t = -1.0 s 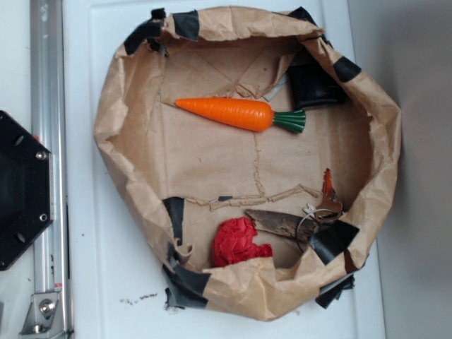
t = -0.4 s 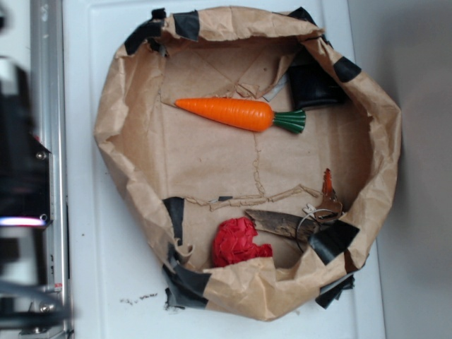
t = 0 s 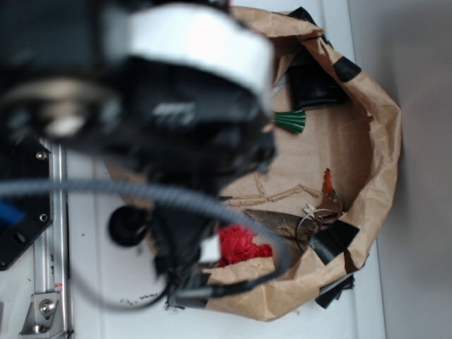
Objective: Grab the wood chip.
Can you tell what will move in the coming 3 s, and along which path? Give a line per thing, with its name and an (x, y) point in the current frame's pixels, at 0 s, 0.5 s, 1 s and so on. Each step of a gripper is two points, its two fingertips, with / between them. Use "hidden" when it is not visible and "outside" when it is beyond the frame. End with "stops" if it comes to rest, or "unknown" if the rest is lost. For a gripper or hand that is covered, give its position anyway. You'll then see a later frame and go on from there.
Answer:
red crumpled paper: (239, 244) (239, 244) (238, 244) (237, 246) hidden hidden (198, 237)
black robot gripper: (180, 120)/(237, 134) (248, 113)/(303, 120) (267, 141)/(318, 144) (268, 185)/(314, 177) (281, 234)/(297, 208) (279, 225)/(288, 204) (275, 155)/(284, 135)

